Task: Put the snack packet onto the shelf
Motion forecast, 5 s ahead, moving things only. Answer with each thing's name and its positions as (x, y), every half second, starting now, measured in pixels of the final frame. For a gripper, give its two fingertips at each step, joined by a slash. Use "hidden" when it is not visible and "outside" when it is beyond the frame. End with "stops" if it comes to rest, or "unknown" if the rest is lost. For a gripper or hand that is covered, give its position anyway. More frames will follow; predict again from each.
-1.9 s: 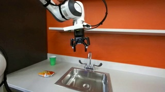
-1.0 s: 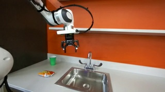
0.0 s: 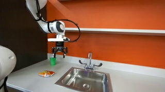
gripper: (64, 58)/(55, 58) (60, 61)/(52, 61) (59, 64)/(50, 64) (57, 67)/(48, 67) (53, 68)/(45, 68) (52, 70)/(43, 70) (52, 71)/(43, 71) (52, 71)/(43, 71) (52, 71)/(43, 71) (52, 72)/(44, 72) (52, 73)/(44, 73)

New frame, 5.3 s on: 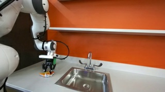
orange snack packet: (47, 74) (47, 74) (47, 73) (45, 71) (43, 69) (40, 67) (43, 62) (46, 57) (47, 52) (45, 45) (46, 39)
gripper: (50, 74)/(45, 74) (49, 73)/(47, 73) (49, 73)/(48, 73) (48, 70)/(47, 70) (43, 70)/(42, 70) (42, 67)/(41, 67) (45, 62)/(44, 62) (48, 57)/(47, 57) (49, 52)/(48, 52) (48, 46)/(47, 46) (46, 39)/(45, 39)

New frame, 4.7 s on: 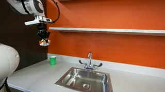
orange snack packet: (45, 42) (47, 36) (50, 30) (54, 26) (60, 24) (63, 23) (65, 23) (68, 24) (69, 26) stops
gripper: (47, 43)/(45, 43) (48, 36)/(46, 36) (52, 30)/(51, 31) (55, 25)/(54, 25) (61, 23)/(60, 23) (67, 24)/(66, 24) (66, 22)/(65, 22) (69, 24)/(68, 25) (71, 25)/(69, 26) (72, 23)/(67, 25) (73, 23)/(67, 25)

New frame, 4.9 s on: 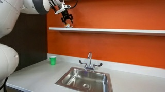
gripper: (73, 23)/(67, 25) (72, 23)/(66, 26) (68, 22)/(63, 24) (65, 22)/(59, 24) (59, 26)/(54, 28) (56, 36)/(50, 38) (58, 47)/(51, 49) (62, 53)/(54, 55) (67, 58)/(60, 59) (70, 62)/(63, 62) (72, 64)/(64, 64)

